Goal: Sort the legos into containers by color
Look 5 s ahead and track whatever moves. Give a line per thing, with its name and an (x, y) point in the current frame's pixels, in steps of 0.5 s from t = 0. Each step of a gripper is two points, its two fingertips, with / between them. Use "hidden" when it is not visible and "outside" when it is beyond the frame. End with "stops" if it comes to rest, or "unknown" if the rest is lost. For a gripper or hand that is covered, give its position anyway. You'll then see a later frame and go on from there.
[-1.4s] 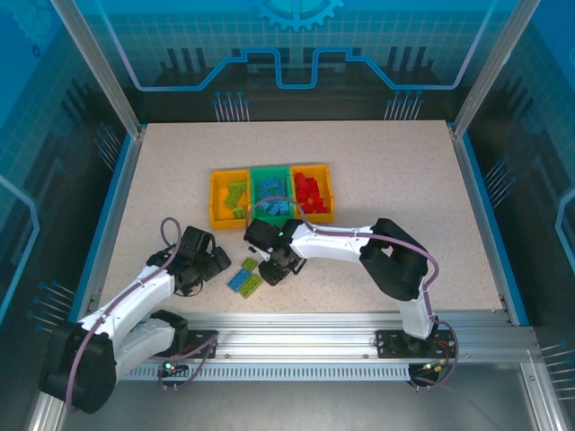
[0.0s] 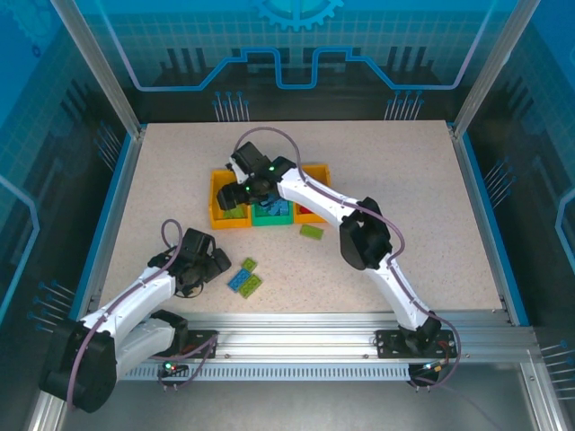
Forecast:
small lime green brick: (249, 264) (249, 264) (249, 264) (250, 264) (253, 262) (257, 260) (260, 258) hidden hidden hidden hidden
robot's left gripper: (195, 282)/(222, 264) (198, 283)/(225, 267) (200, 283)/(229, 268) (206, 283)/(235, 269) (209, 281)/(239, 269) (220, 277)/(249, 264) (210, 270)/(236, 252) (201, 276)/(226, 257) (199, 277)/(225, 257) (201, 282)/(226, 262) (210, 287)/(236, 268)
robot's right gripper: (223, 204)/(244, 199) (259, 246)/(280, 237) (267, 239)/(288, 231) (276, 236)/(298, 229) (286, 237)/(308, 230) (281, 250)/(303, 242) (266, 259)/(287, 248) (259, 265)/(274, 250) (264, 262)/(270, 256) (236, 196)/(244, 193) (223, 201)/(239, 197)

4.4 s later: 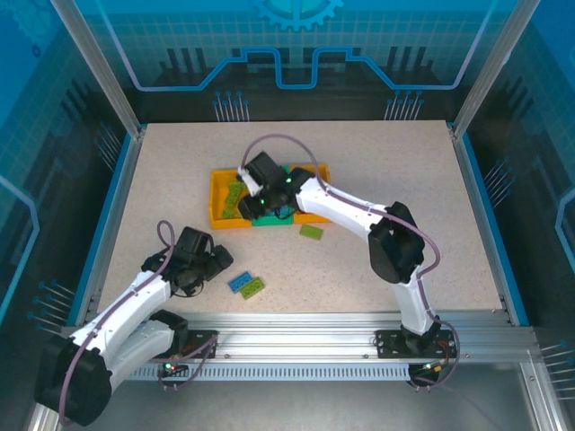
blue brick: (240, 282) (240, 282) (240, 282) (241, 283) (242, 283) (244, 283) (246, 277) (247, 271) hidden (271, 191) (273, 191)
robot's left gripper: (200, 280)/(225, 261) (208, 285)/(233, 266) (220, 289)/(246, 271) (227, 285)/(254, 268) (229, 285)/(253, 271) (231, 287)/(255, 273) (232, 288)/(252, 276) (235, 276)/(253, 266) (237, 227)/(256, 217) (257, 190)/(277, 182) (250, 188)/(278, 177)
robot's right gripper: (244, 212)/(251, 209) (225, 201)/(238, 197) (221, 201)/(242, 195) (264, 195)/(289, 189) (312, 199)/(337, 198) (321, 203)/(346, 203) (323, 206)/(348, 207) (326, 217)/(351, 216) (321, 232)/(345, 228) (308, 264)/(332, 253) (286, 285)/(310, 267)

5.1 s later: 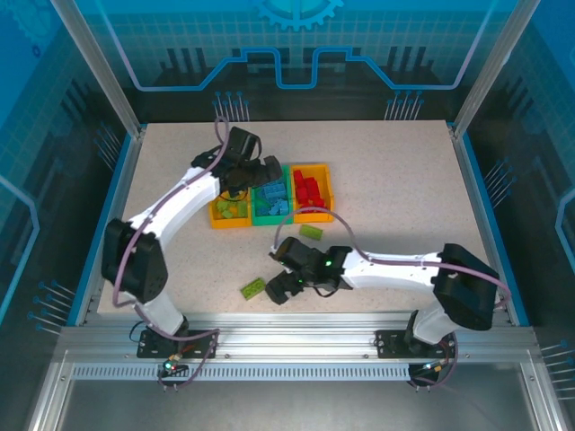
long lime green brick: (253, 288) hidden hidden hidden hidden (234, 212) stops
robot's left gripper: (245, 186)/(274, 173) (199, 213)/(227, 197) (180, 229)/(207, 210) (176, 239)/(204, 220) (178, 258)/(205, 240) (181, 262)/(207, 243) (192, 268)/(220, 252) (197, 265)/(224, 250) stops
robot's right gripper: (273, 288)/(298, 268) (246, 300)/(269, 277) (246, 301)/(266, 280) (247, 289)/(261, 275) (234, 204)/(252, 197) (221, 204)/(243, 195) (247, 215)/(276, 202) (302, 242)/(335, 240) (294, 243)/(324, 246) (293, 238)/(322, 243) (295, 230)/(322, 235)

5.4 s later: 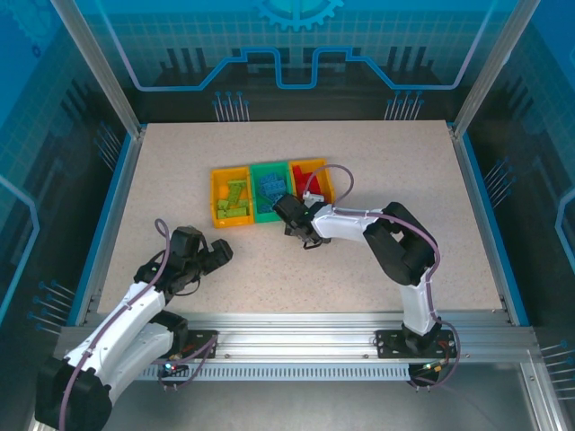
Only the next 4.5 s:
robot's left gripper: (199, 266)/(225, 251) (199, 265)/(225, 250) (196, 267)/(222, 251) (195, 271)/(221, 254) (195, 271)/(221, 254) (191, 272)/(217, 255) (173, 246)/(204, 234) (165, 226)/(198, 220) (177, 206)/(209, 204) (185, 204)/(215, 203)
robot's right gripper: (298, 225)/(323, 230) (303, 225)/(321, 229) (278, 211)/(298, 213) (223, 190)/(242, 187) (220, 190)/(246, 186) (251, 193)/(281, 177) (383, 214)/(415, 213) (375, 207)/(405, 204) stops

